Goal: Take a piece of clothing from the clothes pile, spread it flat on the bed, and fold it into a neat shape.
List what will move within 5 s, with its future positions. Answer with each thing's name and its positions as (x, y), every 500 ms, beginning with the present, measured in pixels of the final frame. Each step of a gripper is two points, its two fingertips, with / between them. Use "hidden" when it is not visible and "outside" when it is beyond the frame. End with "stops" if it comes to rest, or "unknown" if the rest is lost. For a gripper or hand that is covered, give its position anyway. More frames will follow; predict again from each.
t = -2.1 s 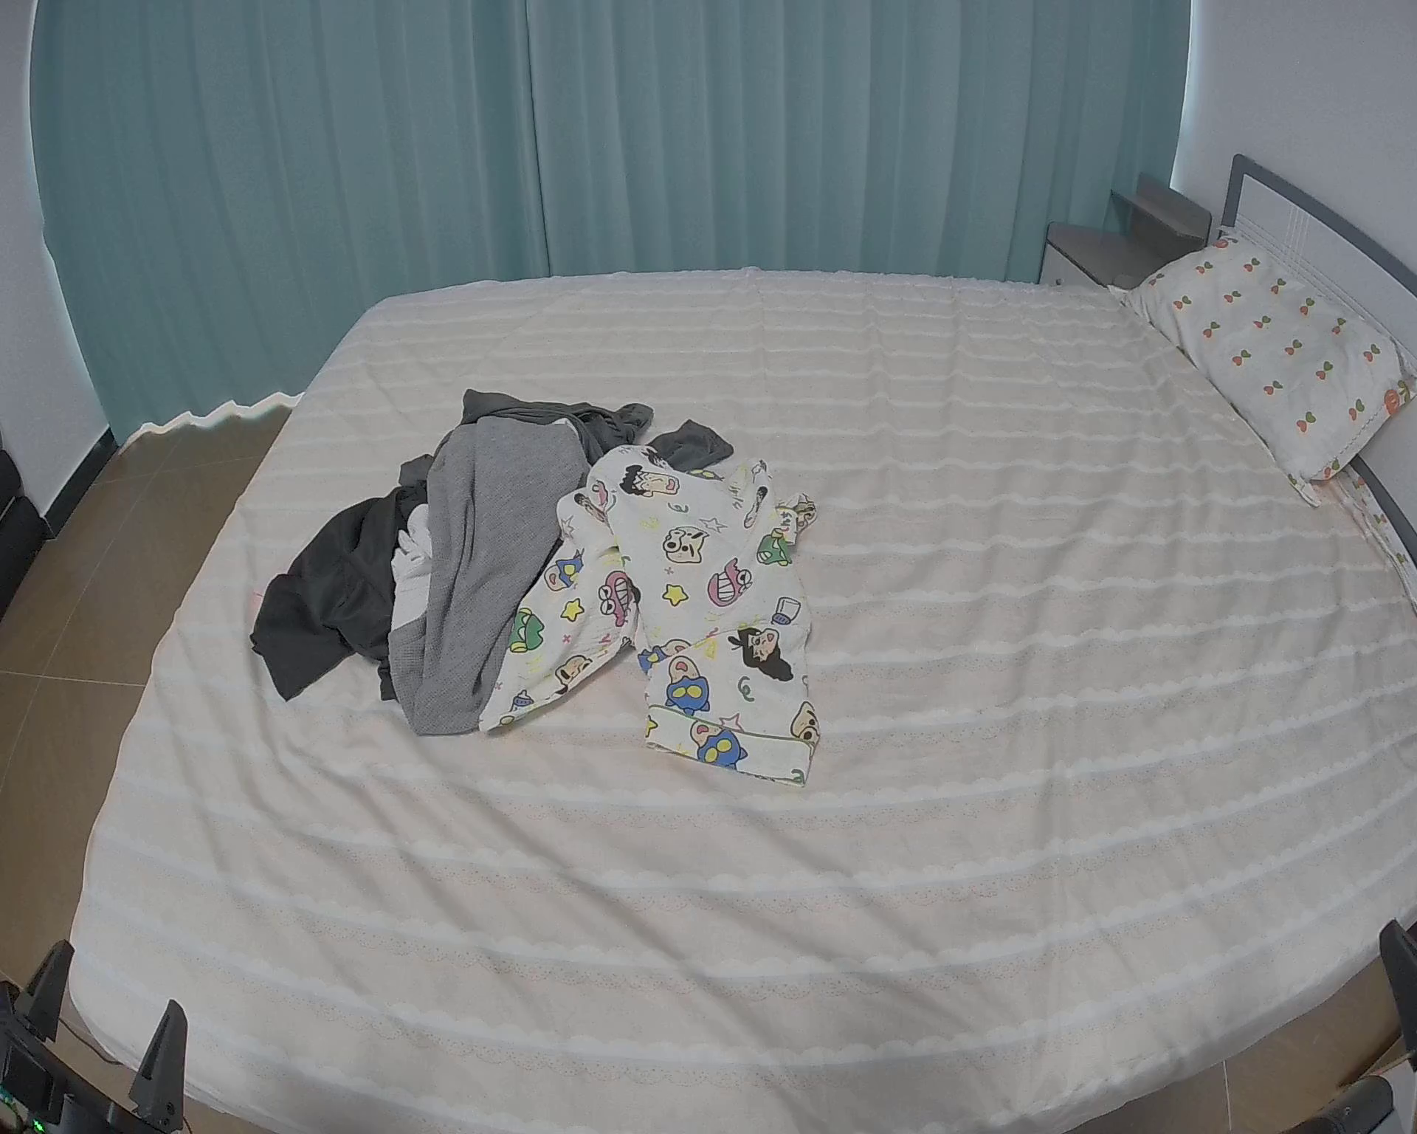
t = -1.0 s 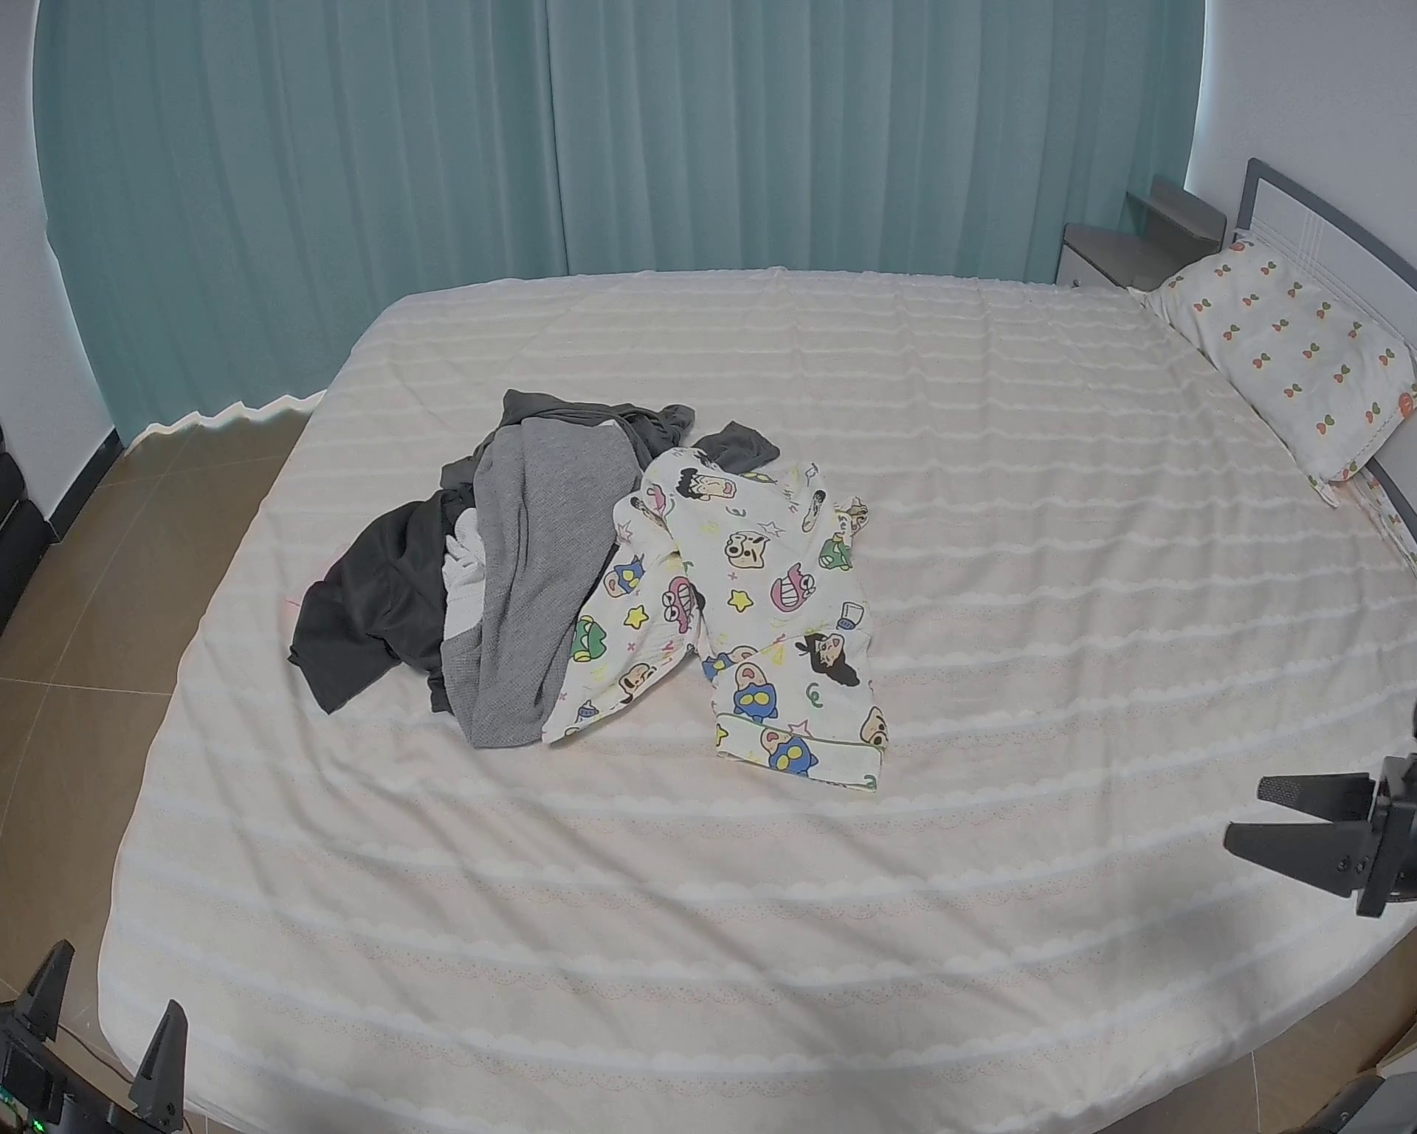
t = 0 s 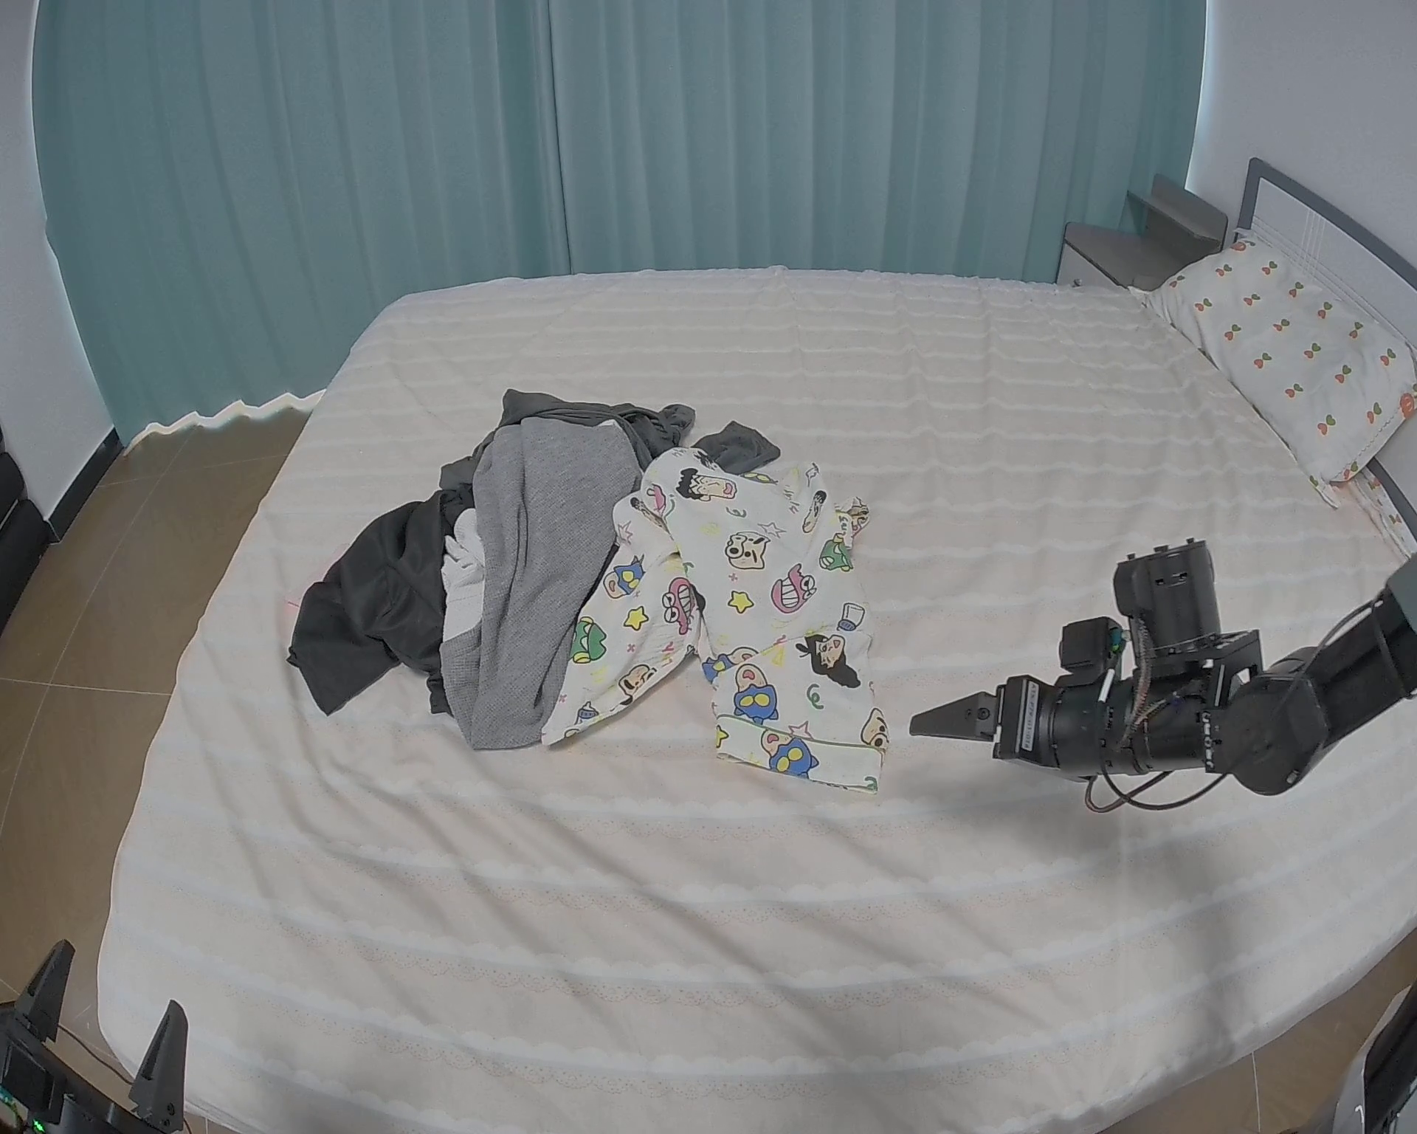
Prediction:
white cartoon-print pajama shirt: (737, 607) (737, 607) (737, 607) (741, 613) (747, 623) (770, 647) (804, 673) (864, 711) (930, 695) (959, 687) (964, 678)
robot's left gripper: (71, 946)/(173, 1002) (70, 945)/(173, 1002) (70, 945)/(173, 1002) (70, 946)/(173, 1002) (71, 946)/(173, 1002) (70, 945)/(173, 1002) (71, 945)/(175, 1004) outside/(78, 950) (243, 828)/(319, 984) (547, 763)/(678, 863) (665, 756)/(807, 826)
robot's right gripper: (909, 724)/(990, 750) (834, 705)/(917, 735) (788, 713)/(873, 739) (820, 725)/(825, 726) (855, 764)/(859, 765) (898, 801)/(902, 802) (977, 759)/(980, 760) (1079, 595)/(1079, 596) (1111, 432)/(1109, 436) (1079, 400)/(1076, 406) (1060, 400)/(1058, 406)

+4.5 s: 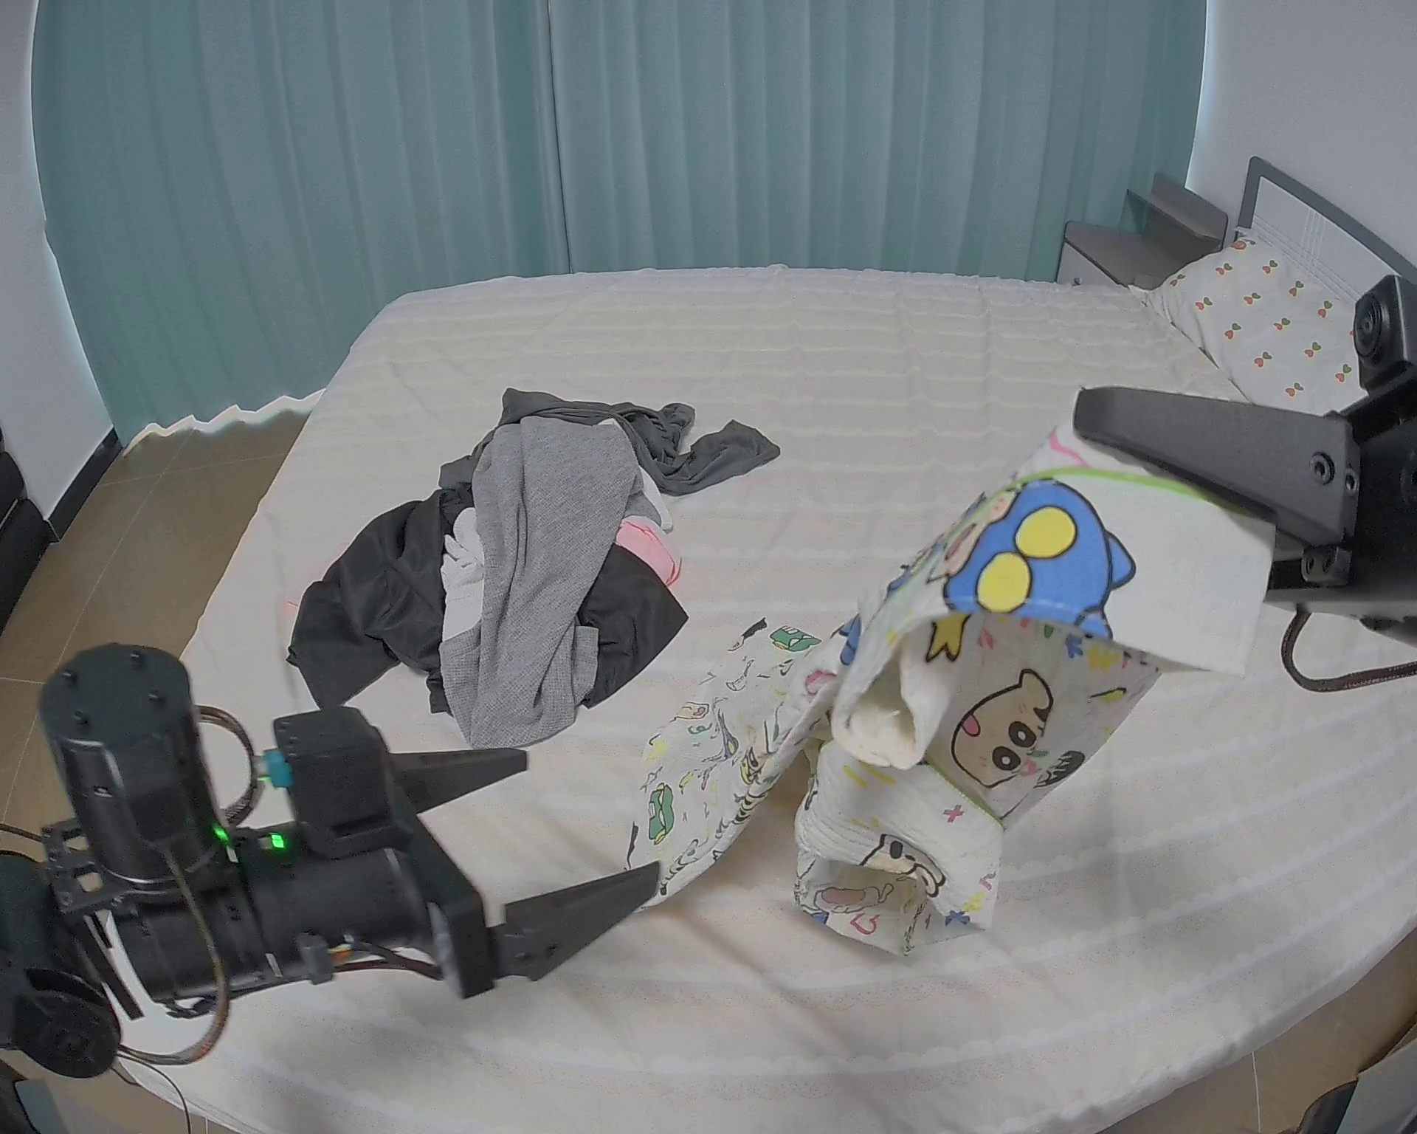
white cartoon-print pajama shirt: (959, 687) (964, 678) (981, 664) (1001, 657) (1013, 660) (1023, 656) (984, 650) (908, 645) (859, 509) (841, 554) (837, 554)
robot's left gripper: (547, 763)/(678, 863) (665, 756)/(807, 826) (689, 742)/(817, 799) (658, 779)/(773, 827) (679, 851)/(791, 893) (716, 871)/(721, 873) (606, 684)/(612, 684) (461, 360)/(467, 358) (382, 230)/(389, 227) (325, 325)/(331, 323) (284, 305)/(290, 303)
robot's right gripper: (1079, 400)/(1076, 406) (1060, 400)/(1058, 406) (1081, 346)/(1078, 353) (1141, 265)/(1136, 274) (1145, 263)/(1140, 272) (1166, 276)/(1162, 284) (1219, 367)/(1218, 372) (1276, 349)/(1276, 354) (1322, 162)/(1321, 168) (1337, 132)/(1335, 138) (1322, 201)/(1320, 208)

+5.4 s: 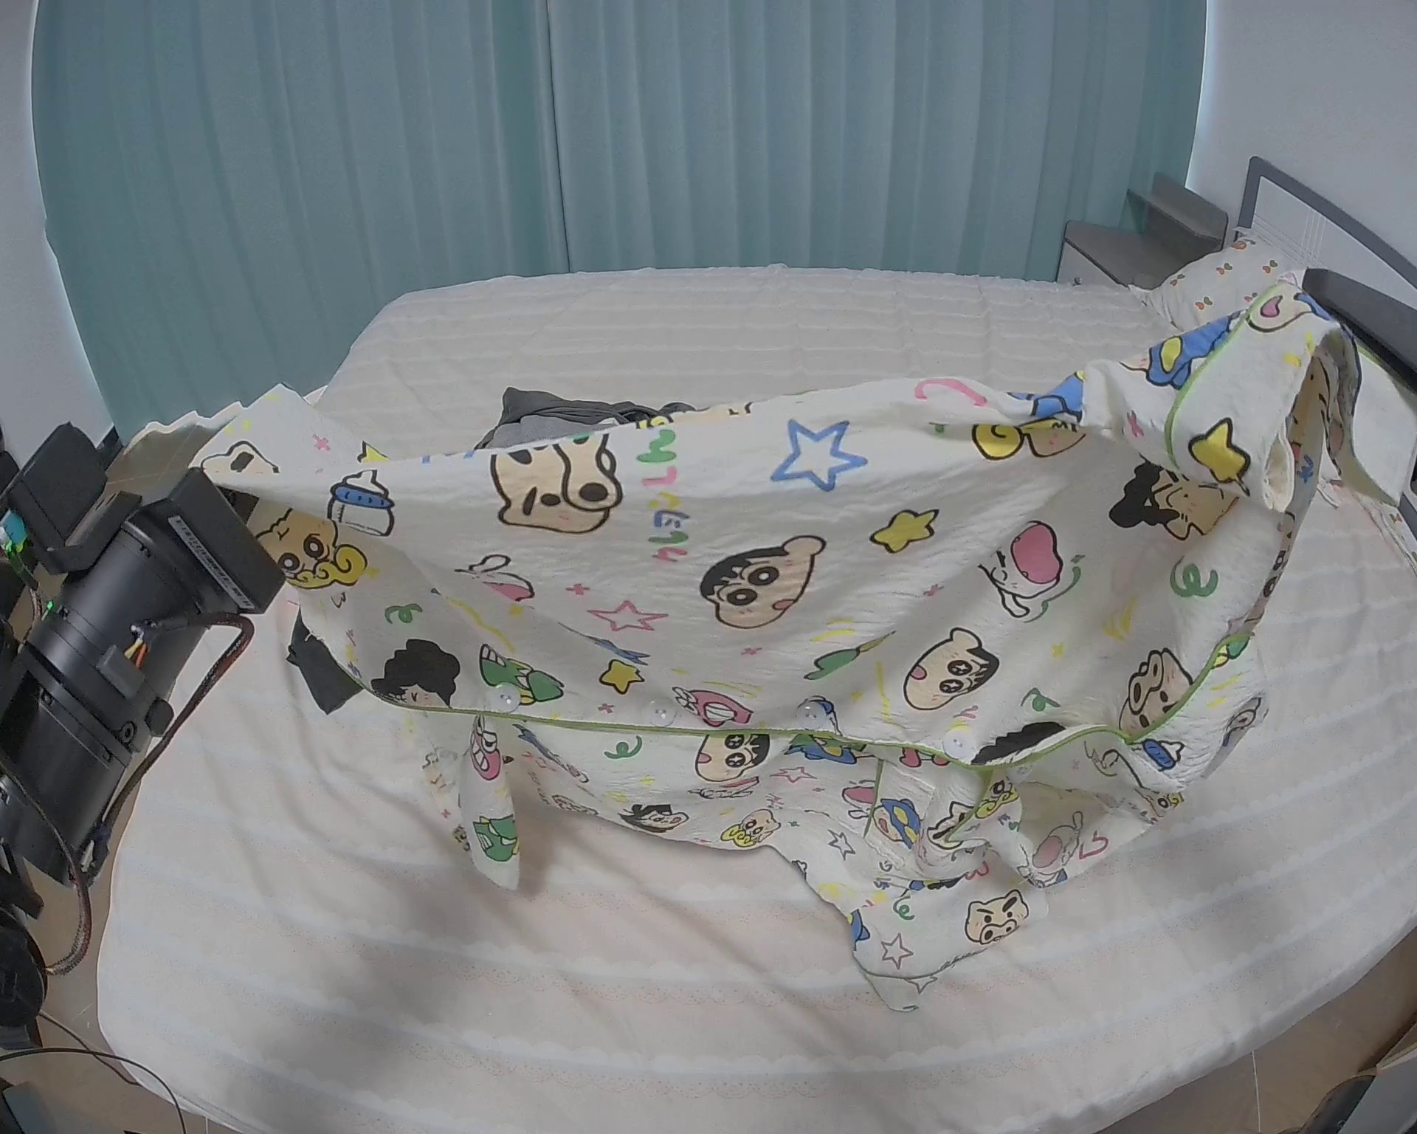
white cartoon-print pajama shirt: (837, 622) (841, 607) (848, 627) (846, 608) (848, 578) (857, 576) (859, 574) (857, 585) (850, 591) (852, 543) (828, 602)
robot's left gripper: (289, 410)/(294, 407) (288, 411)/(293, 409) (290, 404)/(295, 402) (288, 394)/(294, 392) (300, 347)/(305, 345) (315, 345)/(321, 342) (318, 349)/(323, 347) (320, 358)/(325, 355) (316, 363)/(321, 361) (275, 331)/(280, 328) (221, 365)/(227, 362)
robot's right gripper: (1308, 274)/(1306, 279) (1324, 243)/(1322, 249) (1325, 244)/(1322, 249) (1331, 218)/(1329, 224) (1346, 170)/(1344, 176) (1350, 163)/(1348, 169) (1350, 163)/(1348, 169) (1346, 180)/(1344, 187) (1359, 205)/(1356, 211) (1409, 179)/(1406, 185) outside

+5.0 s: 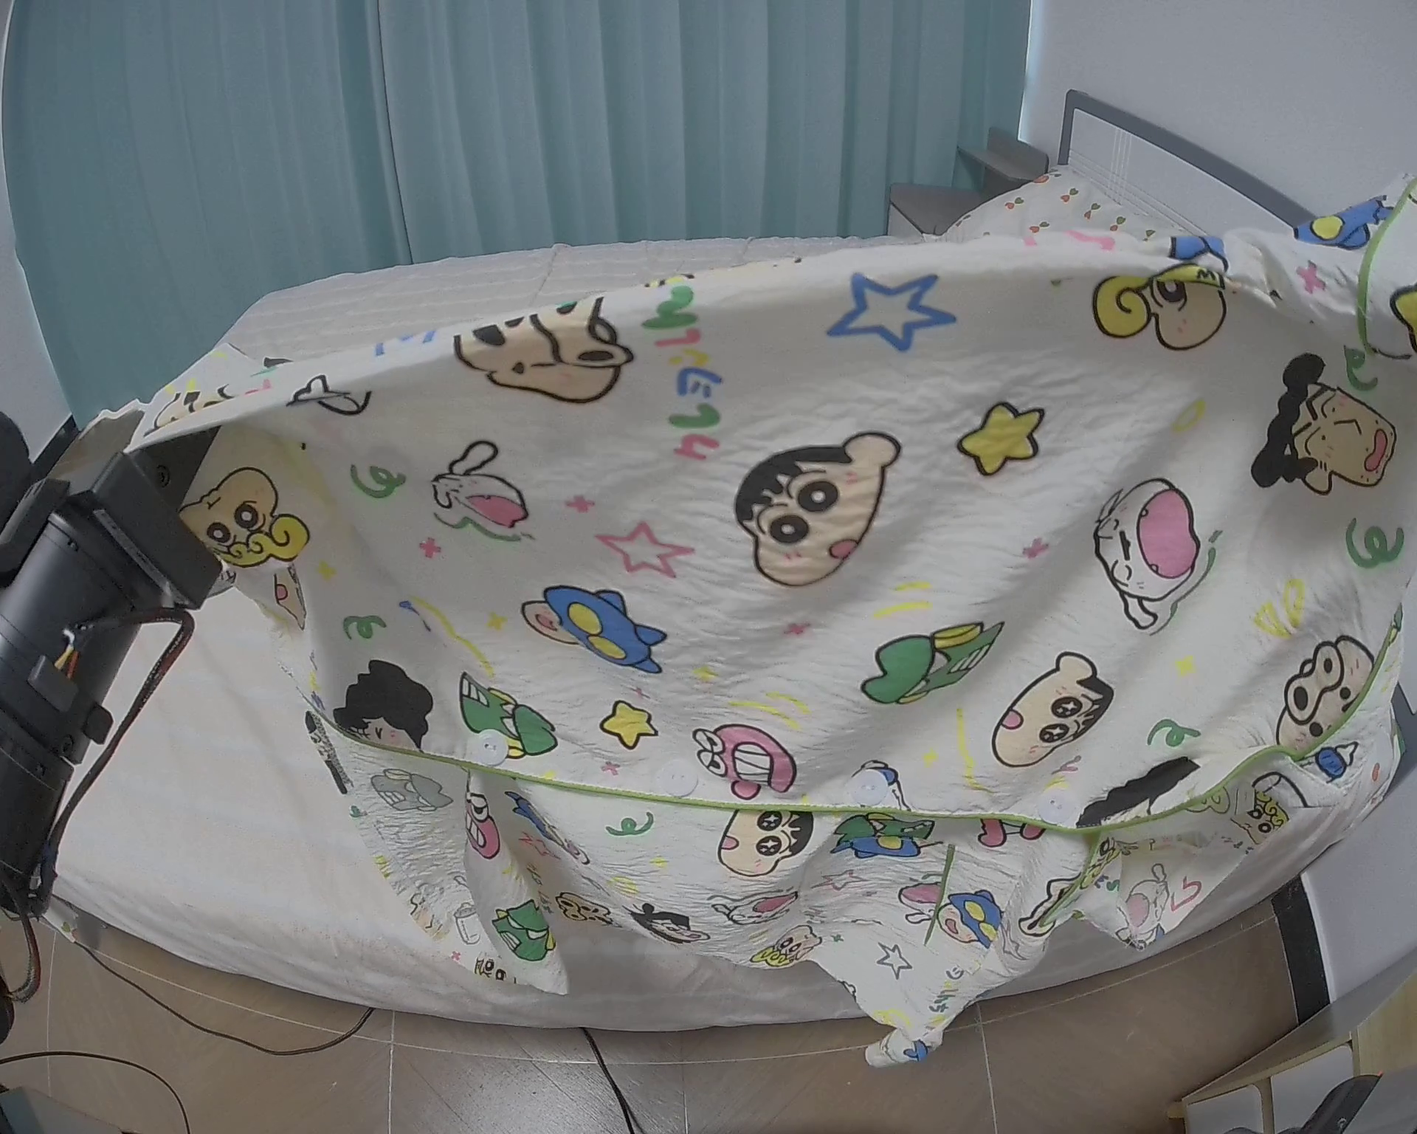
white cartoon-print pajama shirt: (828, 602) (832, 647) (836, 691) (840, 719) (839, 739) (835, 756) (830, 773) (825, 789) (817, 812) (801, 835) (786, 843)
robot's left gripper: (221, 365)/(227, 362) (251, 537)/(257, 537) (295, 548)/(300, 548) (374, 493)/(381, 492) (431, 508)/(437, 507) (490, 551)/(495, 550) (496, 563)/(501, 562) (502, 557)/(507, 556) (518, 594)/(523, 593) (542, 586)/(547, 585) (520, 611)/(584, 597)
robot's right gripper: outside (1368, 323)/(1365, 328) (1286, 340)/(1285, 344) (1225, 296)/(1225, 300) (1164, 307)/(1165, 311) (1092, 363)/(1094, 366) (1076, 394)/(1078, 397) (1071, 398)/(1073, 401) (1053, 428)/(1055, 431) (1004, 483)/(1006, 486) (971, 486)/(1014, 523)

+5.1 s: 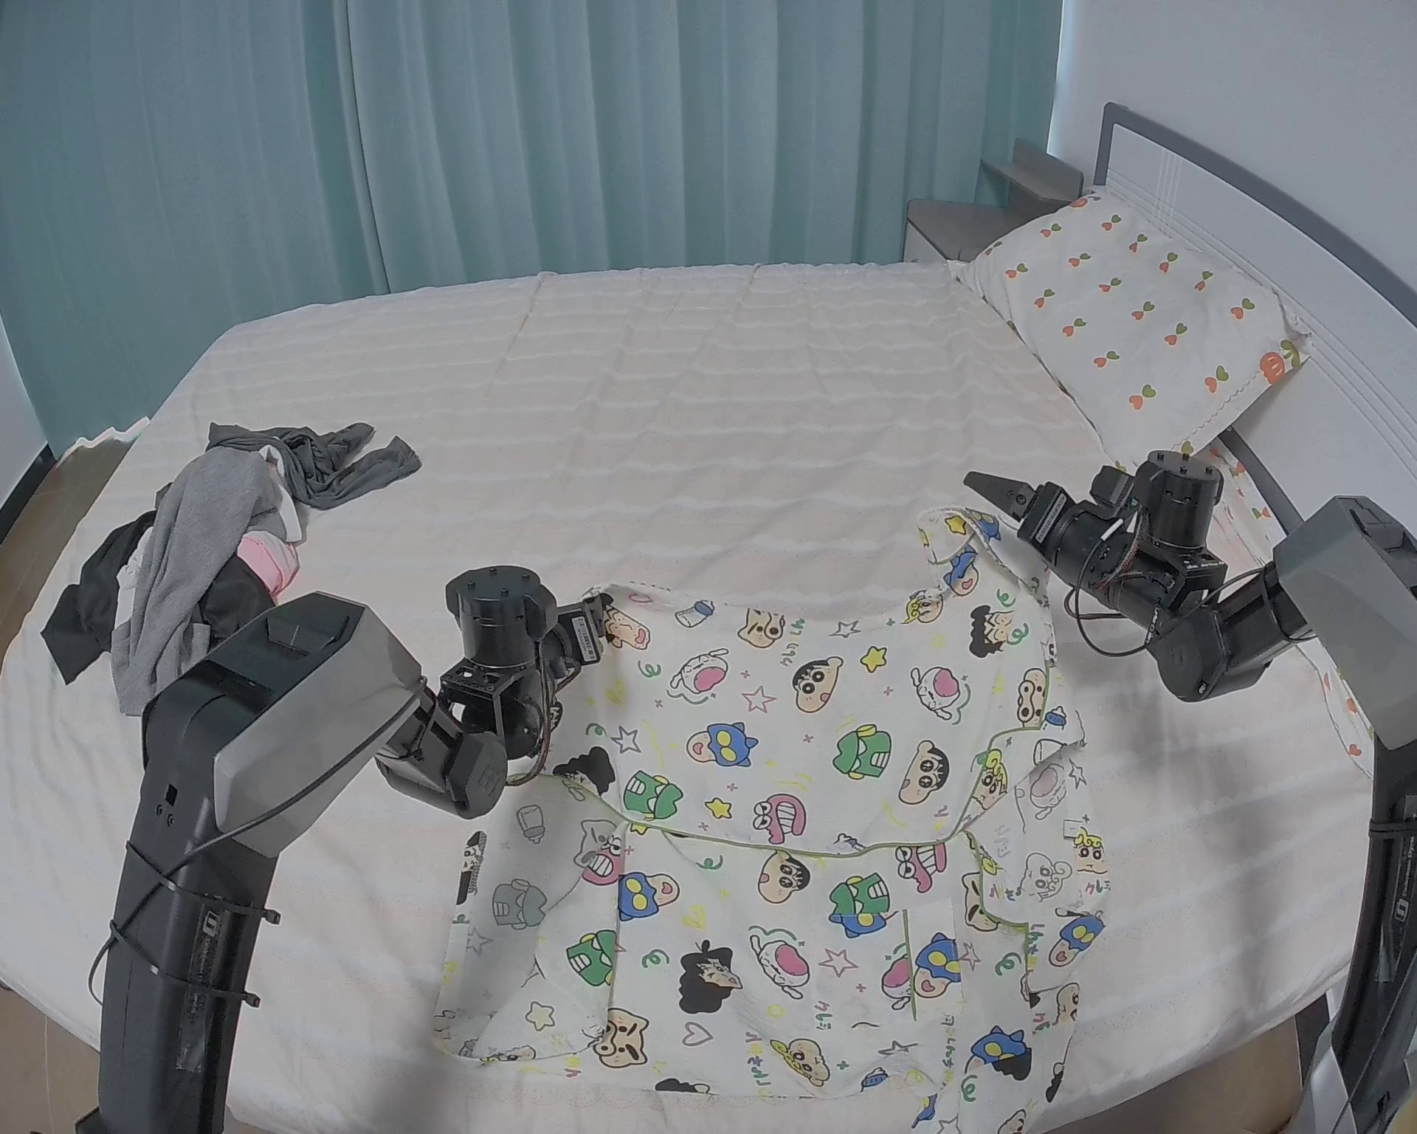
robot's left gripper: (506, 613)/(592, 595) (461, 591)/(547, 566) (436, 587)/(519, 545) (473, 764)/(561, 698) (500, 1008)/(591, 940) (531, 1007)/(621, 942) (535, 995)/(622, 930) (554, 965)/(583, 942) (507, 918)/(511, 915) (447, 831)/(451, 828) (446, 838)/(449, 835)
robot's right gripper: (978, 475)/(1023, 526) (1036, 486)/(1068, 546) (1067, 535)/(1100, 602) (1147, 576)/(1170, 648) (1223, 574)/(1228, 644) (1243, 559)/(1243, 629) (1248, 556)/(1247, 625) (1246, 565)/(1244, 633) stops

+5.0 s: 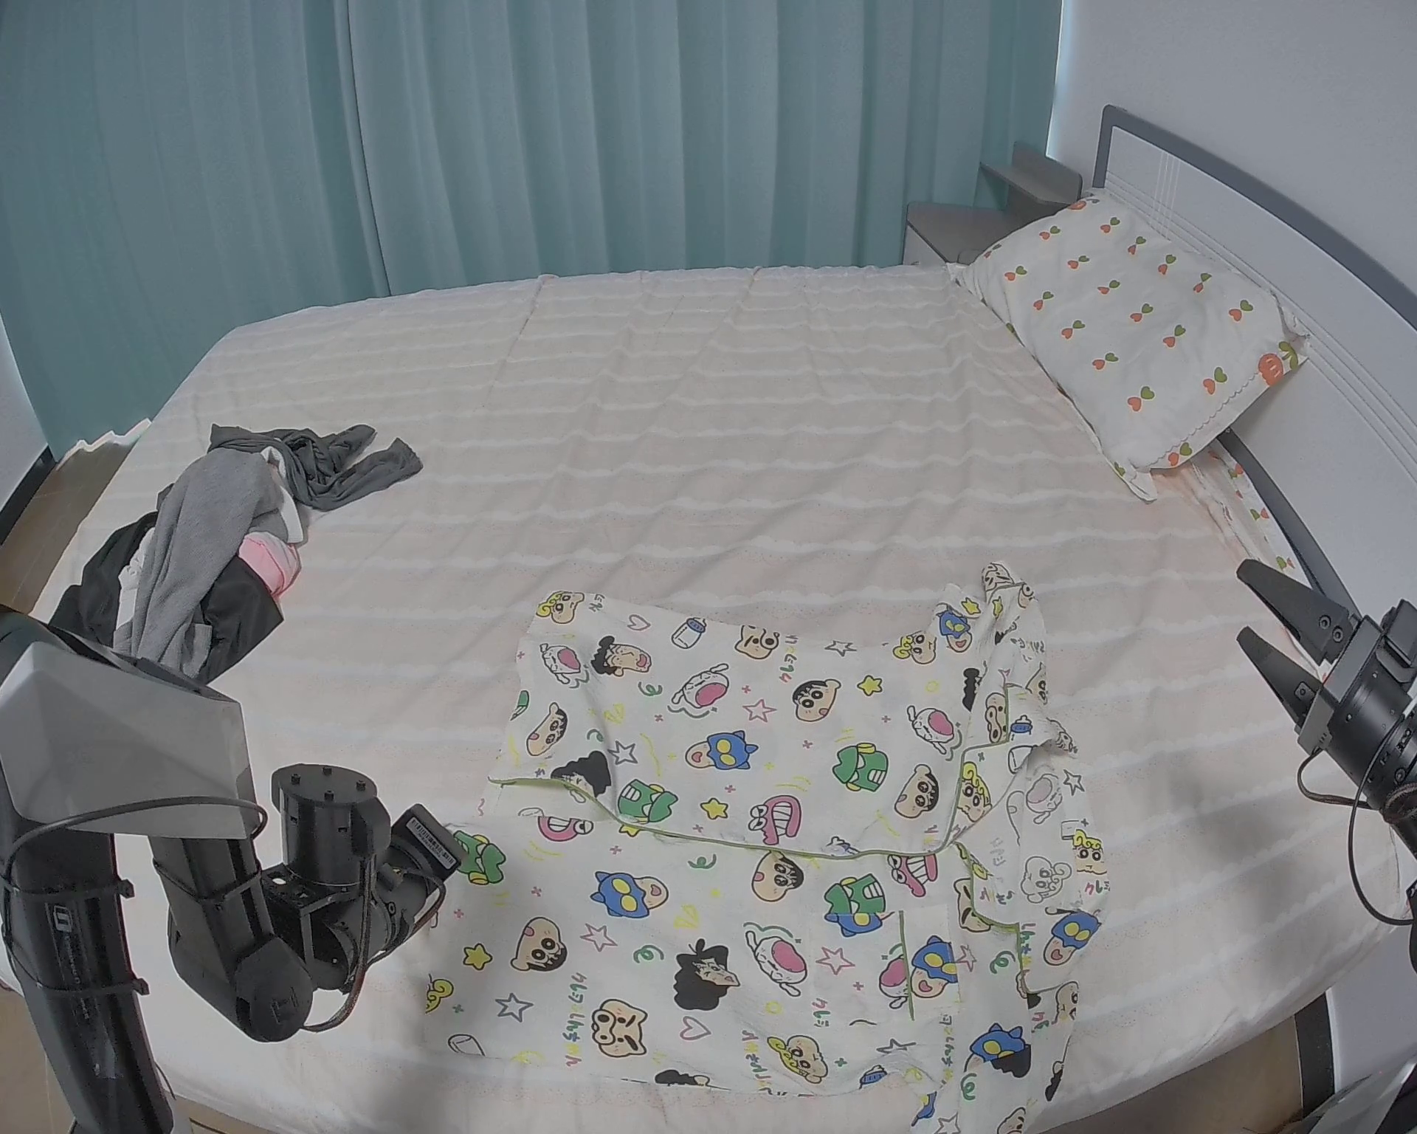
white cartoon-print pajama shirt: (773, 850) (773, 850) (773, 850) (758, 865) (744, 879) stops
robot's left gripper: (446, 838)/(449, 835) (395, 873)/(454, 809) (383, 884)/(436, 811) (389, 884)/(438, 808) (395, 888)/(446, 813) (402, 897)/(456, 824) (419, 921)/(474, 848) stops
robot's right gripper: (1246, 568)/(1244, 635) (1247, 567)/(1245, 635) (1246, 570)/(1244, 638) (1230, 590)/(1231, 656) (1156, 693)/(1180, 748) (1067, 790)/(1101, 831) (1027, 824)/(1065, 861) (1034, 811)/(1070, 848) (1041, 840)/(1043, 842) (1084, 818)/(1086, 820) (1123, 802)/(1124, 803)

